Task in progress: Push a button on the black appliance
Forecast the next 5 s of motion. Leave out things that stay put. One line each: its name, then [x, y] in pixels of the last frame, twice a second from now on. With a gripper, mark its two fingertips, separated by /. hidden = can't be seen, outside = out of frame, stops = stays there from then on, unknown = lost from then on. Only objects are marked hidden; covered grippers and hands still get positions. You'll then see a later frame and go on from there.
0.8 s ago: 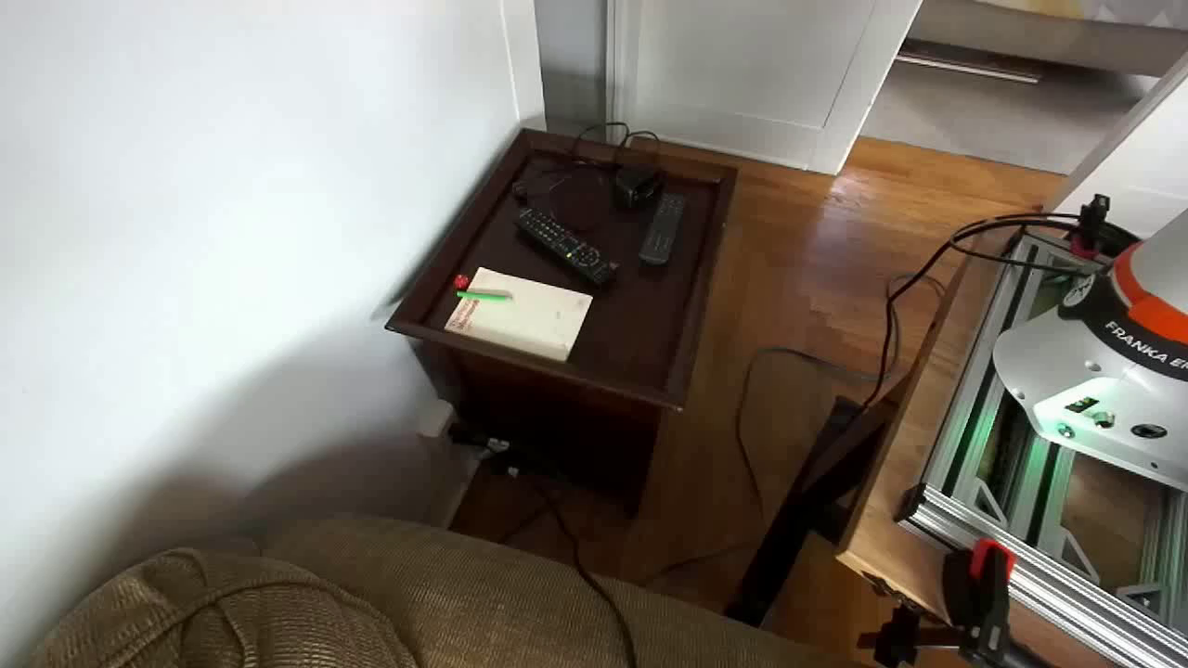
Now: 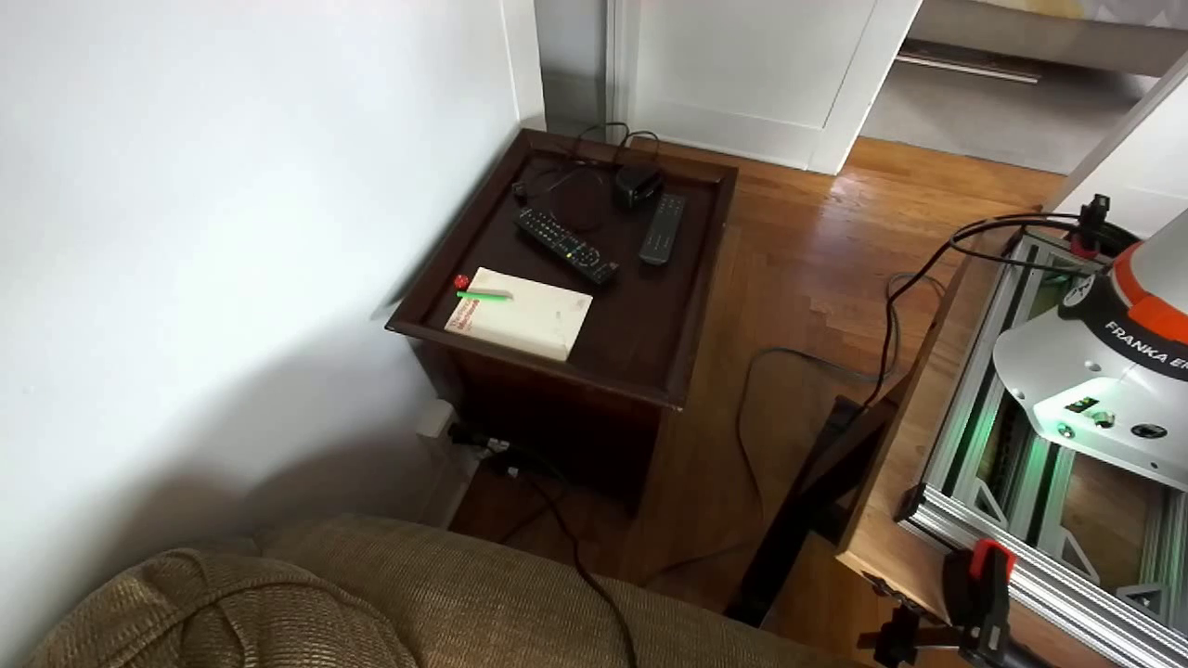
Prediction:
gripper: outside outside outside outside outside/[696, 5] [716, 58]/[673, 80] [715, 64]/[672, 87] [700, 77]/[657, 99] [653, 118]/[627, 130] [630, 137]/[628, 138] [634, 144]/[634, 145]

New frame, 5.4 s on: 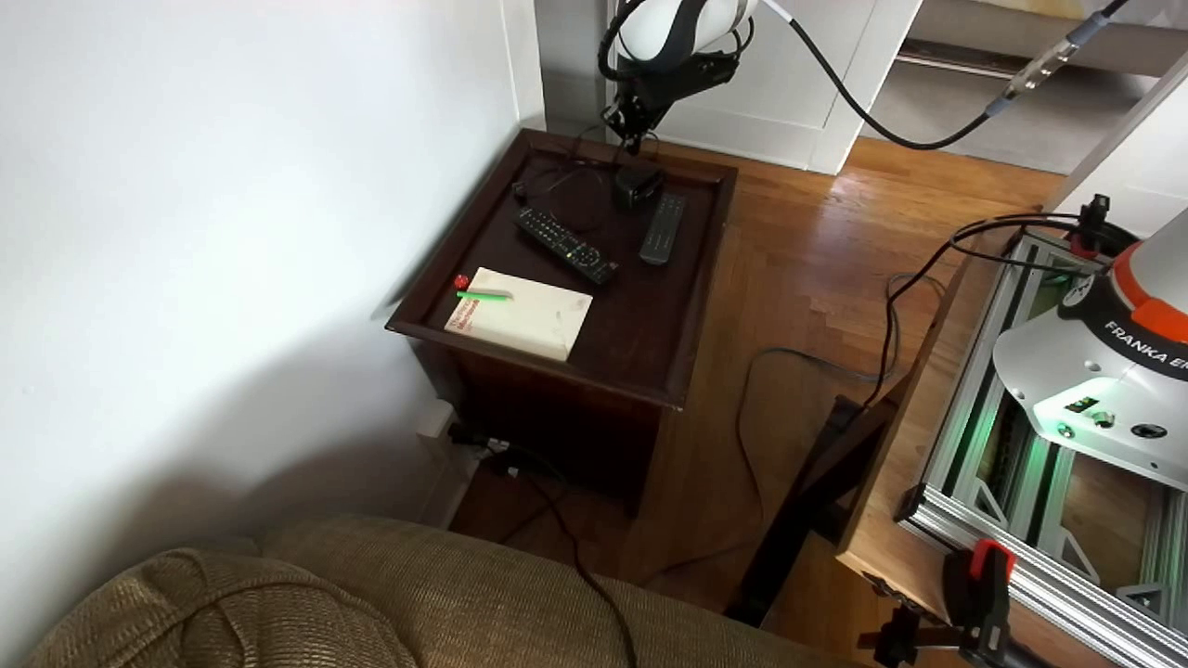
gripper: [633, 152]/[633, 152] [629, 151]/[629, 151] [628, 153]/[628, 153] [630, 158]/[630, 158] [633, 162]/[632, 162] [629, 166]/[629, 166] [630, 168]/[629, 168] [629, 169]/[628, 170] [628, 169]/[628, 169] [621, 135]/[619, 136] [655, 108]/[626, 117]

